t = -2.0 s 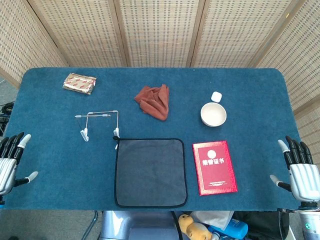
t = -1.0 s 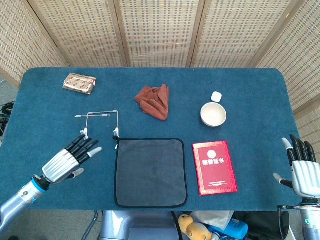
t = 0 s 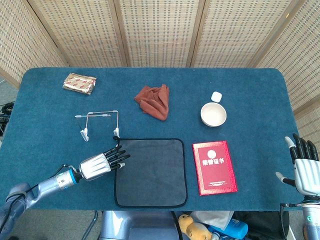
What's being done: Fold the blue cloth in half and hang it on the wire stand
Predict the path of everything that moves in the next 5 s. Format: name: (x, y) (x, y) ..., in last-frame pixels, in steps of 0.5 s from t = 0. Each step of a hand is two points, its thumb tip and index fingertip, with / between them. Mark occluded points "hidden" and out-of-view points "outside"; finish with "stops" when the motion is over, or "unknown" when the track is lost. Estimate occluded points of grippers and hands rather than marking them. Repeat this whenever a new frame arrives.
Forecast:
blue and grey cloth: (151, 173) (151, 173) (151, 173) (151, 173) (152, 173) (154, 172) (159, 172) (163, 172) (166, 173) stops
left robot hand: (114, 168)/(125, 164) (121, 167)/(130, 164) (123, 167)/(131, 164) (124, 167)/(129, 165) (126, 167)/(129, 166) (135, 166)/(138, 165) (154, 166)/(157, 165) (168, 166)/(171, 165) (176, 166)/(179, 165) (182, 166)/(185, 165) (185, 166)/(189, 165)
right robot hand: (277, 173)/(286, 137) (277, 173)/(286, 137) (278, 173)/(288, 137) (278, 173)/(288, 137) (279, 173)/(289, 137) (279, 173)/(290, 137) (279, 173)/(291, 137) (281, 171)/(294, 135) (284, 170)/(296, 135) (285, 170)/(299, 134) (286, 170)/(301, 134)

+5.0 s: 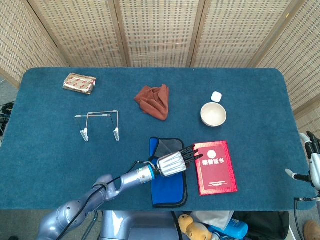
left robot hand: (185, 166)/(189, 165) (186, 167)/(206, 161) (173, 157)/(186, 150) (154, 160)/(162, 154) (154, 162)/(162, 156) (153, 164)/(160, 157) (154, 163)/(161, 158) (155, 161)/(162, 157) (157, 161)/(162, 158) (163, 155)/(168, 152) (175, 147)/(179, 144)

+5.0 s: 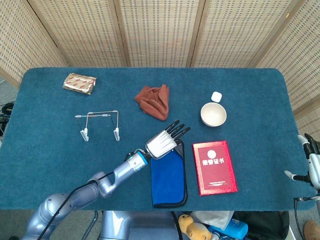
left robot hand: (175, 147)/(179, 144) (182, 145)/(189, 140) (177, 143)/(194, 121) (153, 136)/(169, 112) (147, 139)/(161, 113) (147, 143)/(155, 122) (151, 145)/(155, 128) (154, 146)/(158, 131) (155, 147)/(157, 133) (155, 149)/(157, 138) (157, 149)/(158, 140)

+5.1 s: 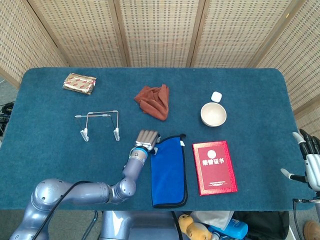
blue and grey cloth: (169, 172) (169, 172) (167, 152) (151, 122) (128, 89) (111, 95) (94, 99) (86, 106) (89, 119) (90, 124) (92, 127)
left robot hand: (157, 149)/(158, 140) (159, 146)/(161, 137) (159, 127)/(161, 118) (143, 104)/(144, 94) (118, 81)/(118, 71) (97, 83)/(98, 72) (77, 90)/(78, 80) (61, 104)/(63, 95) (59, 121)/(63, 113) (61, 133)/(66, 126) (64, 142)/(73, 130)
right robot hand: (282, 170)/(293, 133) (282, 170)/(293, 133) (281, 169)/(293, 133) (280, 170)/(291, 133) (278, 170)/(289, 134) (277, 172)/(287, 135) (275, 173)/(284, 136) (273, 175)/(281, 139) stops

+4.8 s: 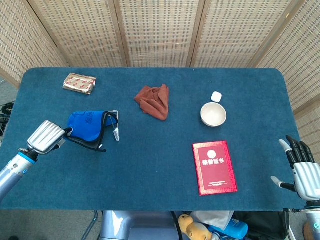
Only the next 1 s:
left robot hand: (65, 140)/(70, 133) (61, 145)/(78, 126) (52, 149)/(55, 116)

